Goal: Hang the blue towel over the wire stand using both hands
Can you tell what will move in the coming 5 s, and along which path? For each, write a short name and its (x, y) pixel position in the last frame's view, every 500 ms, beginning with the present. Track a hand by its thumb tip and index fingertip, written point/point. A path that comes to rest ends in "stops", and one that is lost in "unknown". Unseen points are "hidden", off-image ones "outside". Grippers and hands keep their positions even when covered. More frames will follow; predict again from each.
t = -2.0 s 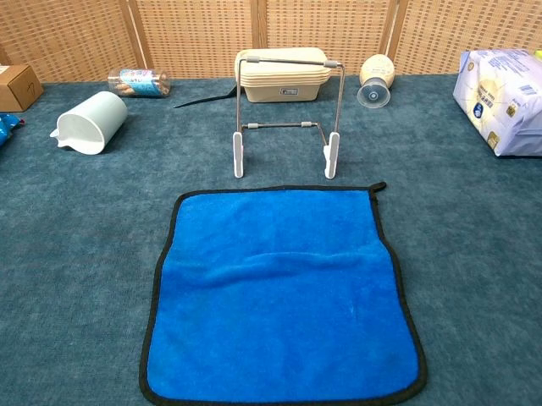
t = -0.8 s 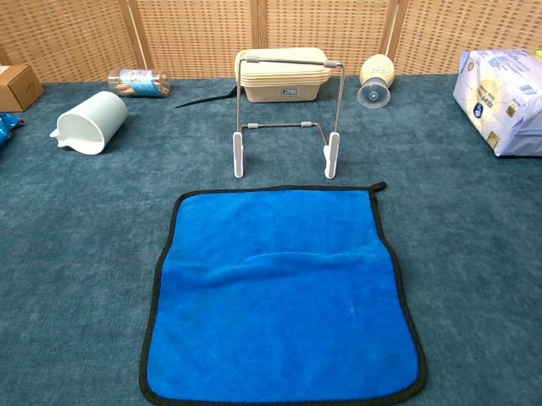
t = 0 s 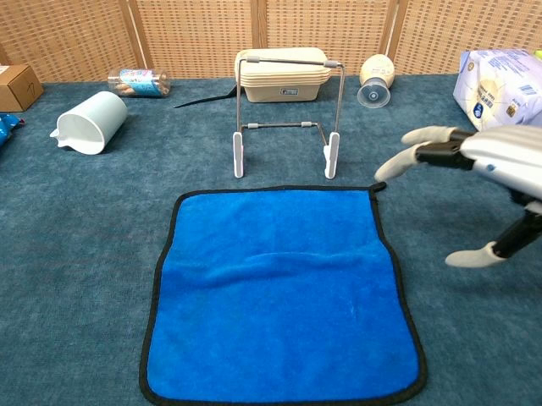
blue towel: (281, 294) (281, 294) (281, 294) (281, 295) (279, 296) (276, 296) (272, 296) stops
left robot hand: outside outside outside outside outside outside outside outside outside (36, 245)/(70, 193) (88, 256)/(125, 208)
right robot hand: (447, 260)/(377, 177) (426, 273)/(352, 200) (412, 268)/(341, 200) (399, 271)/(327, 208) (380, 270)/(304, 212) (357, 265)/(298, 223) (345, 256)/(317, 243) (335, 248)/(319, 245) (335, 243)/(318, 240) (341, 236)/(324, 232) (346, 236)/(330, 230)

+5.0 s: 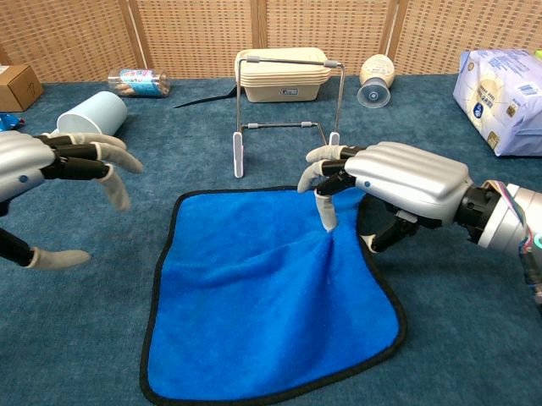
blue towel: (269, 293) (269, 293) (270, 293) (272, 293) (277, 291) (282, 288) (285, 286) (282, 285) (278, 282) (270, 265) (259, 200)
left robot hand: (88, 256)/(125, 208) (114, 276)/(169, 214) (135, 284)/(191, 231) (161, 276)/(208, 234) (180, 276)/(226, 234) (200, 266)/(236, 239) (208, 267)/(241, 244) (198, 262)/(211, 249) (182, 252)/(193, 242) (174, 225)/(185, 214) (155, 161)/(166, 147)
right robot hand: (346, 236)/(330, 230) (349, 237)/(333, 231) (351, 237)/(335, 231) (353, 234)/(337, 228) (358, 231)/(341, 222) (361, 229)/(345, 220) (363, 228)/(347, 220) (363, 230)/(346, 222) (360, 229)/(341, 221) (355, 213)/(336, 200) (356, 149)/(336, 133)

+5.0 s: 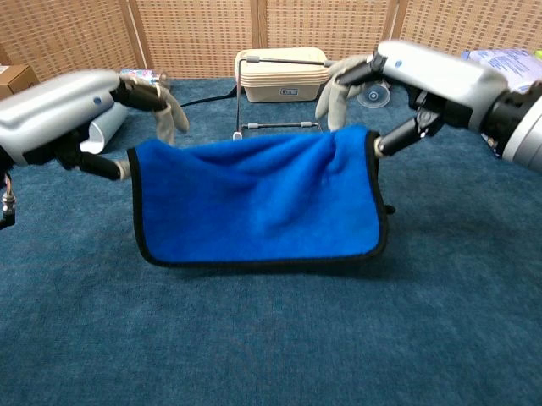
blue towel: (259, 200) (253, 101) (253, 42) (265, 12) (275, 2) (283, 5) (282, 15) (277, 27) (275, 36) (273, 39) (274, 46)
left robot hand: (155, 161)/(166, 147) (131, 52)/(142, 37) outside outside outside outside outside (185, 3)/(191, 0) (186, 5)/(191, 0) (183, 5)/(189, 0) (183, 10)/(188, 0)
right robot hand: (356, 149)/(336, 133) (371, 47)/(353, 30) outside outside outside outside outside outside outside (371, 4)/(358, 0) (372, 12)/(359, 0)

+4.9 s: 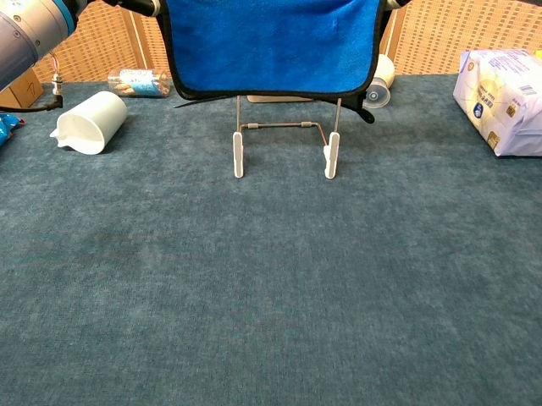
blue towel: (273, 44) (278, 56) (277, 63) (276, 71) (280, 79) (294, 94) (297, 104) stops
left robot hand: (182, 8)/(188, 0) (187, 19)/(190, 0) (185, 22)/(185, 0) (182, 30)/(185, 0) (172, 38)/(180, 0) (159, 44)/(171, 0) (156, 41)/(167, 0) (149, 38)/(159, 0) (118, 33)/(130, 0) (79, 39)/(91, 0) outside
right robot hand: (371, 10)/(358, 0) (377, 18)/(364, 0) (378, 25)/(362, 10) (379, 36)/(364, 4) (384, 48)/(367, 0) (394, 58)/(370, 0) (401, 66)/(372, 0) (415, 77)/(379, 2) (439, 66)/(402, 0) (462, 58)/(428, 0) outside

